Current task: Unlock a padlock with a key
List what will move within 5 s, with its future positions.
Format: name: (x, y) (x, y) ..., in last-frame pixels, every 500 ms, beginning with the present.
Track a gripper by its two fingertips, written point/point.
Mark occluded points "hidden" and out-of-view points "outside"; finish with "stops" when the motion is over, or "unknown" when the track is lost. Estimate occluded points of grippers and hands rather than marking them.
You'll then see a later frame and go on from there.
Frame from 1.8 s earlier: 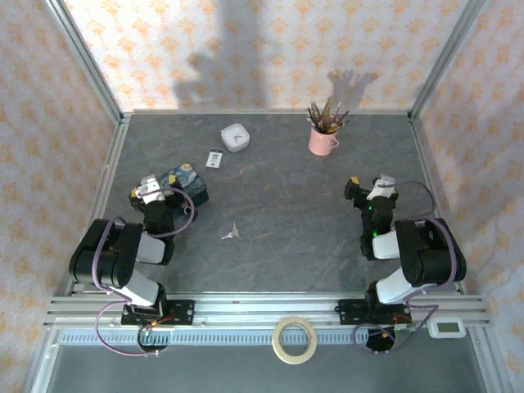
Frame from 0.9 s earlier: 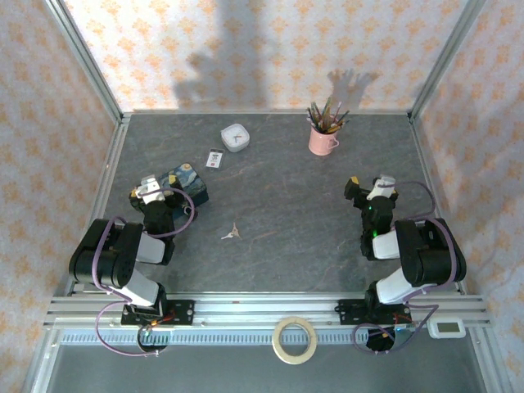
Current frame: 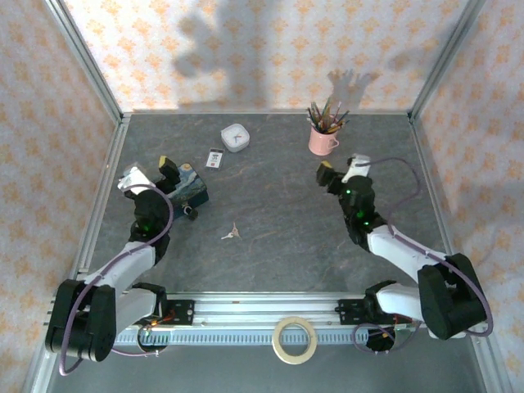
silver keys on a ring: (232, 233) hidden hidden hidden hidden hidden (260, 224) (262, 216) (263, 209) (263, 207) (263, 205)
robot's left gripper: (143, 167)/(169, 155) (174, 191)/(189, 176) (159, 193)/(170, 175) (163, 196)/(174, 178) (170, 194)/(180, 177) (170, 193)/(180, 176) (204, 194)/(214, 182) (239, 199)/(250, 190) (258, 204)/(264, 195) (265, 199)/(268, 191) (266, 197)/(267, 194)
robot's right gripper: (318, 166)/(343, 164) (238, 214)/(250, 206) (217, 237)/(224, 228) (223, 240)/(228, 232) (229, 248)/(235, 238) (234, 240)/(235, 238) (256, 227)/(256, 227) (259, 218)/(259, 218) (261, 207)/(261, 207) (260, 202)/(260, 202) (260, 203)/(260, 203)

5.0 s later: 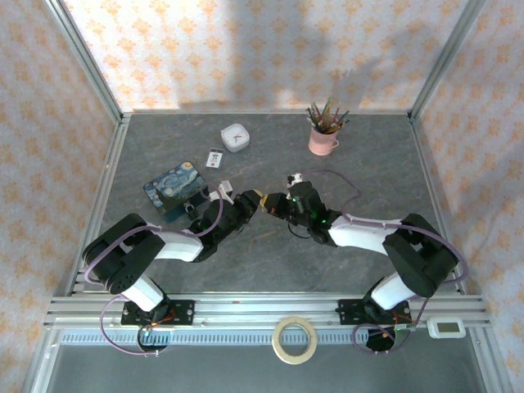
silver keys on a ring: (263, 205) (263, 205) (261, 200) (268, 188) (267, 193) (267, 194) (268, 193) (268, 193) (270, 195) (269, 190) (276, 189)
robot's left gripper: (266, 197)/(267, 194) (264, 194)/(265, 193) (265, 192)/(265, 192) (271, 175)/(272, 175) (272, 181)/(272, 181) (271, 181)/(271, 181) (272, 180)/(272, 180) (273, 179)/(273, 179) (267, 173)/(271, 176) (166, 145)/(185, 133) (154, 161)/(176, 150)
robot's right gripper: (260, 203)/(260, 203) (261, 204)/(261, 204) (260, 203)/(264, 203) (275, 187)/(282, 183) (268, 190)/(270, 186) (267, 193)/(268, 189) (266, 194)/(268, 189) (267, 196)/(268, 193) (268, 195)/(268, 195) (269, 193)/(269, 193) (275, 193)/(275, 193)

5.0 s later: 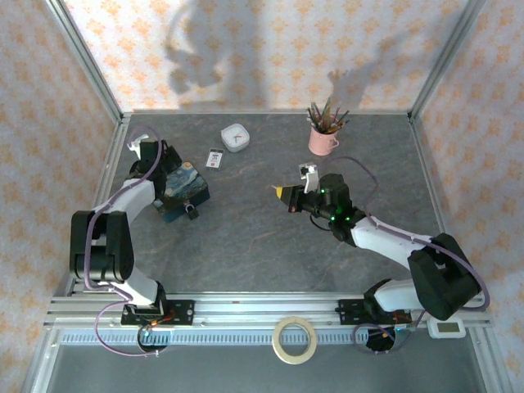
blue Starry Night tin box: (176, 192) (189, 192) (229, 194) (249, 194) (247, 192) (246, 186) (246, 184) (246, 183) (246, 182) stops
small black padlock: (191, 212) (197, 214) (228, 218) (238, 216) (238, 216) (246, 209) (248, 206) hidden hidden hidden (258, 197)
silver keys on a ring: (276, 189) (279, 188) (279, 188) (275, 198) (242, 220) (253, 205) (259, 201) (265, 201) (269, 202) (275, 207) (278, 211)
robot's left gripper: (154, 161)/(175, 149) (179, 167)/(198, 160) (227, 163)/(243, 156) (249, 156)/(266, 148) (196, 171)/(220, 163) (207, 204)/(225, 200) (230, 215)/(245, 213) (245, 208)/(259, 206) (253, 204)/(260, 203) (262, 202)/(263, 202) (270, 196)/(270, 196)
robot's right gripper: (275, 193)/(275, 193) (277, 190)/(277, 190) (278, 190)/(278, 190) (273, 201)/(273, 201) (241, 224)/(241, 224) (251, 207)/(251, 207) (255, 207)/(255, 207) (266, 202)/(266, 202) (268, 204)/(268, 204) (271, 205)/(271, 205) (276, 214)/(276, 214)

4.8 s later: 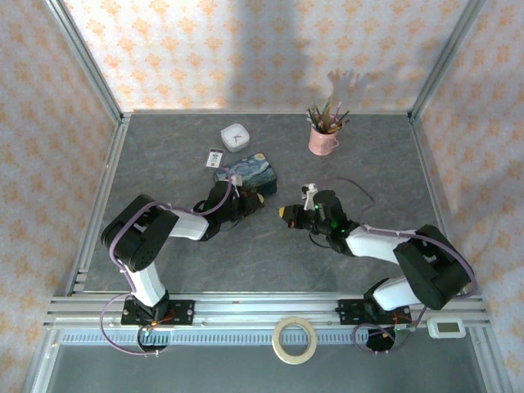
blue Starry Night tin box: (247, 179) (251, 178) (255, 176) (255, 176) (255, 176) (255, 175) (255, 174) stops
small black padlock: (257, 198) (260, 196) (262, 193) (263, 192) (263, 192) (263, 191) (262, 190) (260, 189) (260, 188) (261, 187) (263, 184)
silver keys on a ring: (280, 211) (276, 210) (272, 208) (274, 207) (273, 206) (273, 205) (272, 203) (270, 202) (271, 201) (271, 199) (272, 197)
robot's left gripper: (267, 199)/(267, 199) (271, 195)/(272, 195) (274, 195)/(274, 194) (274, 195)/(274, 195) (275, 196)/(275, 195) (275, 193)/(275, 193) (274, 193)/(275, 192) (273, 192)/(273, 191) (274, 191)/(274, 190) (274, 189)/(274, 189) (275, 185)/(275, 185)
robot's right gripper: (277, 214)/(277, 214) (272, 214)/(272, 214) (269, 213)/(269, 213) (273, 212)/(273, 212) (271, 212)/(271, 212) (271, 210)/(271, 210) (269, 210)/(269, 210) (268, 210)/(268, 210) (269, 207)/(269, 207) (269, 206)/(269, 206) (269, 202)/(269, 202)

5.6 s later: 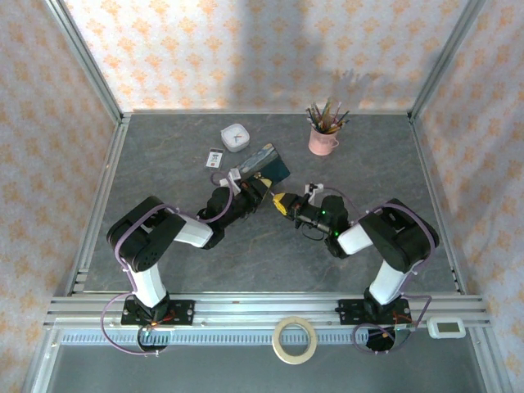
blue Starry Night tin box: (260, 171) (260, 171) (260, 171) (262, 174) (264, 177) (267, 179) (271, 179) (276, 179) (276, 180) (275, 179) (272, 176)
small black padlock: (264, 183) (264, 183) (263, 183) (264, 185) (266, 186) (267, 188) (271, 189) (275, 190) (275, 190) (273, 189) (270, 186)
silver keys on a ring: (273, 196) (273, 196) (273, 196) (273, 197) (273, 198) (273, 199) (276, 201) (281, 205) (280, 205) (278, 205) (276, 201)
robot's left gripper: (276, 186)/(277, 185) (277, 187)/(277, 186) (276, 187)/(276, 187) (275, 189)/(275, 189) (277, 190)/(277, 190) (277, 191)/(277, 191) (283, 191)/(284, 190) (284, 193)/(284, 193) (284, 193)/(284, 193) (283, 192)/(283, 192) (278, 200)/(278, 200)
robot's right gripper: (271, 202)/(271, 202) (270, 203)/(270, 203) (270, 203)/(270, 203) (270, 206)/(270, 206) (268, 203)/(268, 203) (269, 203)/(269, 203) (275, 201)/(279, 205) (279, 200)/(286, 201) (275, 204)/(277, 205) (276, 205)/(276, 205) (273, 211)/(273, 211)

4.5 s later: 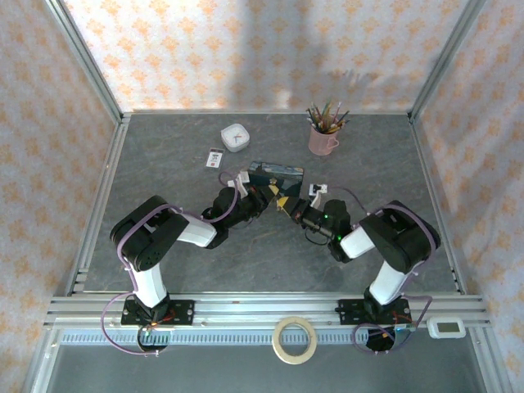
blue Starry Night tin box: (275, 179) (272, 176) (269, 174) (273, 180) (280, 183) (287, 185) stops
small black padlock: (273, 189) (270, 186) (267, 183) (270, 195) (278, 199) (283, 206) hidden hidden hidden hidden hidden
silver keys on a ring: (278, 205) (276, 201) (274, 197) (278, 207) (285, 212) (289, 221) hidden hidden hidden hidden hidden
robot's left gripper: (283, 193)/(283, 192) (278, 200)/(278, 200) (276, 186)/(277, 185) (279, 197)/(279, 197) (287, 202)/(287, 202) (291, 208)/(295, 205) (273, 210)/(277, 206) (242, 194)/(247, 189) (238, 202)/(243, 197) (240, 203)/(245, 198) (244, 202)/(247, 197)
robot's right gripper: (276, 205)/(276, 205) (273, 211)/(273, 211) (272, 196)/(272, 196) (278, 202)/(278, 207) (293, 191)/(299, 195) (296, 200)/(306, 201) (277, 213)/(290, 210) (268, 219)/(283, 213) (273, 220)/(282, 215) (276, 218)/(281, 215) (274, 214)/(276, 213)

